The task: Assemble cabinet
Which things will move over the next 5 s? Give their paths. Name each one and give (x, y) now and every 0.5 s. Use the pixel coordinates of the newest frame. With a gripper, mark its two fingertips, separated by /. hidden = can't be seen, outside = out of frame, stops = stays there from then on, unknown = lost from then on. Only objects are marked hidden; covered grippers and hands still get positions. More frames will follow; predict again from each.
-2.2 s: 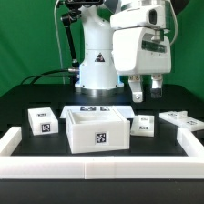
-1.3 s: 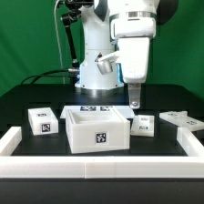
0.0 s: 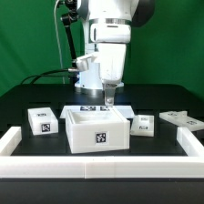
white cabinet body: (97, 130) (97, 130) (97, 130) (97, 130) (97, 130) (97, 130) (94, 127) (90, 127) (95, 129) (107, 133) (118, 137)
gripper: (108, 104)/(105, 99) (104, 108)/(102, 101) (103, 116)/(101, 107) (102, 117)/(101, 108) (103, 123)/(102, 113) (102, 124)/(101, 116) (102, 121)/(102, 120) (102, 121)/(102, 120) (104, 125)/(104, 125) (122, 132)/(121, 132) (123, 133)/(123, 132)

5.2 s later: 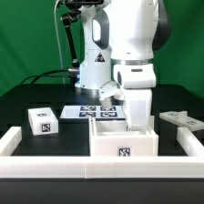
white cabinet body: (123, 139) (144, 140) (161, 141) stops
gripper: (130, 134)/(130, 134) (151, 136)/(151, 135) (166, 137)/(166, 136) (167, 140)/(162, 133) (169, 125)/(160, 114) (171, 103)/(161, 96) (171, 104)/(161, 97) (189, 109)/(172, 101) (190, 110)/(173, 102) (192, 116)/(171, 107) (189, 120)/(170, 111)

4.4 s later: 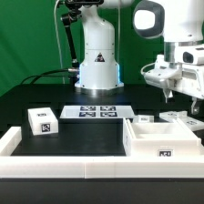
white cabinet door: (182, 120) (182, 120) (182, 120) (181, 120) (175, 113) (162, 109) (162, 109) (161, 109) (160, 109) (155, 109) (157, 110)
gripper: (193, 113)/(172, 106) (189, 120)/(169, 111) (185, 118)/(174, 113) (180, 116)/(178, 116) (176, 112)/(174, 112) (159, 104)/(158, 104) (160, 105)/(159, 104) (158, 105)/(157, 104) (156, 105)/(156, 104) (152, 104)/(151, 104) (155, 105)/(154, 104)

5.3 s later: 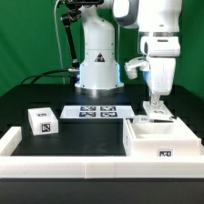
white cabinet door: (157, 111) (160, 112) (161, 113) (162, 114) (164, 117) (165, 119) (167, 123) (172, 130) stops
gripper: (154, 105)/(154, 105) (156, 106)/(156, 106) (158, 108)/(158, 107) (160, 109)/(159, 108) (160, 113)/(160, 112) (160, 114)/(160, 113) (164, 118)/(163, 117) (168, 126)/(168, 125) (168, 126)/(167, 125) (168, 127)/(164, 121) (162, 107)/(155, 98)

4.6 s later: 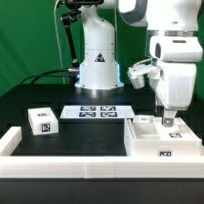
white cabinet door: (143, 126) (143, 126) (143, 126) (143, 126) (143, 126) (143, 126) (143, 126) (143, 125) (142, 122) (139, 111) (137, 109)
gripper: (167, 126)/(162, 117) (160, 101)/(154, 93) (149, 98)/(145, 91) (148, 99)/(145, 92) (146, 109)/(145, 100) (148, 120)/(148, 110) (146, 126)/(146, 117) (146, 122)/(146, 120) (146, 122)/(146, 121) (142, 107)/(142, 106) (139, 106)/(139, 106)

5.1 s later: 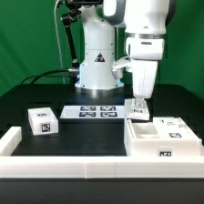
white cabinet door: (137, 109) (139, 109) (138, 112) (139, 113) (140, 114) (140, 115) (140, 117) (142, 118) (142, 121) (145, 126) (146, 129)
gripper: (139, 106)/(139, 106) (141, 107)/(141, 106) (140, 110)/(139, 109) (140, 110)/(140, 109) (141, 111)/(141, 110) (141, 113)/(141, 112) (141, 115)/(141, 114) (142, 115)/(142, 114) (144, 118)/(144, 117) (146, 124)/(145, 122) (147, 127)/(147, 126)

